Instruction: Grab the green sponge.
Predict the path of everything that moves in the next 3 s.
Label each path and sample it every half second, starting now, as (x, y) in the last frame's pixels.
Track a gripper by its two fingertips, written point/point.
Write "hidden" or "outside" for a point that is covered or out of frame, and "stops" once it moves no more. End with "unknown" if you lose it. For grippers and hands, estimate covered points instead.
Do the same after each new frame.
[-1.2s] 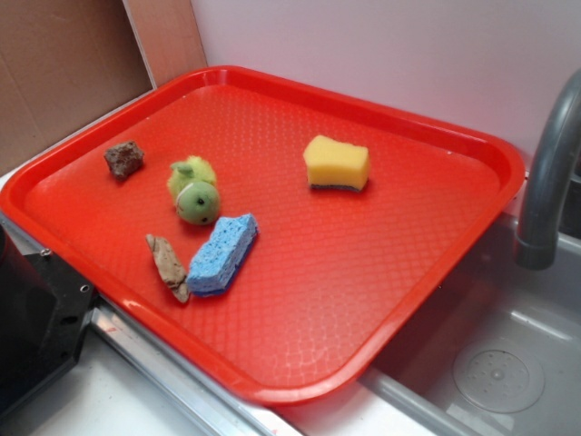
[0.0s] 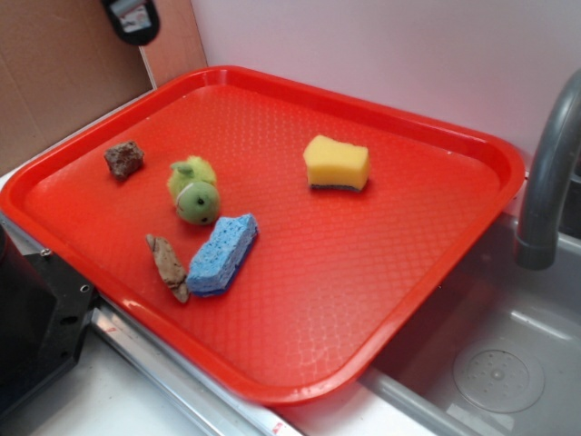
yellow sponge with dark green pad: (337, 163) (337, 163) (337, 163) (340, 161) (340, 159) (327, 148) (285, 97)
robot's right gripper: outside/(153, 29) (248, 43)/(245, 83) (316, 112)/(303, 155) (342, 134)/(324, 178) (347, 148)/(329, 176) (337, 155)/(327, 173) (280, 90)/(280, 102)

